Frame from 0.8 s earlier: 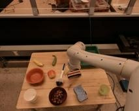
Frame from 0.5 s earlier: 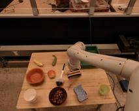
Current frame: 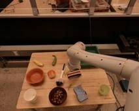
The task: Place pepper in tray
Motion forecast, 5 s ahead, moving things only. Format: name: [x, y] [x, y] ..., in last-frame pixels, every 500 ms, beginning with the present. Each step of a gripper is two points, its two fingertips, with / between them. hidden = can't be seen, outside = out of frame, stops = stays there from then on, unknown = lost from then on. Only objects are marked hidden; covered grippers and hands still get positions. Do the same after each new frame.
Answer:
robot's right gripper: [78, 69]/[65, 74] [78, 69]/[65, 74] [78, 68]/[65, 74] [78, 68]/[65, 74] [74, 63]/[61, 69] [65, 56]/[52, 62] [64, 57]/[51, 62] [61, 59]/[49, 63] [59, 58]/[47, 62] [59, 59]/[47, 62] [58, 61]/[49, 63]

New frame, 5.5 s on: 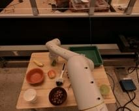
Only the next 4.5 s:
green pepper: [54, 61] [54, 61] [54, 61] [54, 61] [57, 59] [62, 55] [73, 52] [85, 51] [94, 54] [94, 57]
robot's right gripper: [57, 62]/[50, 64] [57, 62]/[50, 64] [57, 62]/[50, 64] [56, 62]/[51, 64] [54, 62]/[53, 62] [60, 56]/[59, 56] [72, 52]/[72, 52] [84, 52]/[83, 52] [97, 57]/[91, 56] [98, 59]/[88, 56]

